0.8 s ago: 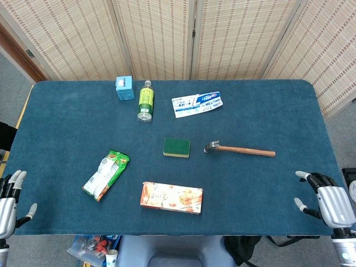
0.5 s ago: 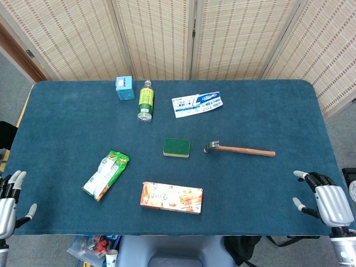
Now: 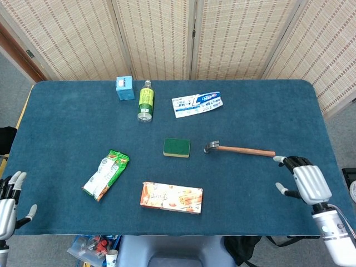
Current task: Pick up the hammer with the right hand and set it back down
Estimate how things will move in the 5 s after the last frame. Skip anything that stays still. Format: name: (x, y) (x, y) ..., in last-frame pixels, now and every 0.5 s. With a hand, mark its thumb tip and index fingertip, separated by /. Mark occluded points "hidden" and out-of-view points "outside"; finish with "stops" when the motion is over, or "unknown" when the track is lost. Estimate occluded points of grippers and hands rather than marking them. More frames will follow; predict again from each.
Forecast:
wooden-handled claw hammer: (238, 149) (238, 149) (238, 149) (238, 149) (238, 149) (238, 149) (238, 149) (239, 147) (241, 144) (242, 144) (230, 144)
left robot hand: (36, 206)/(25, 174) (32, 208)/(21, 176) (31, 209)/(19, 177) (30, 210)/(18, 178) stops
right robot hand: (277, 184)/(274, 159) (249, 164)/(244, 144) (237, 160)/(232, 142) (227, 157)/(222, 141) (226, 154)/(221, 143) (226, 153)/(221, 144) (226, 152)/(222, 144) (226, 150)/(223, 143) (226, 147)/(222, 141) (225, 146)/(223, 139) (214, 146)/(210, 139)

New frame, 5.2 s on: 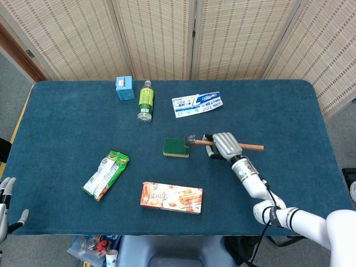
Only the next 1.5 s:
wooden-handled claw hammer: (222, 144) (217, 145) (228, 141) (238, 141)
right robot hand: (207, 146)/(204, 140) (201, 147)/(198, 141) (212, 142)/(208, 136) (223, 143)/(220, 126)

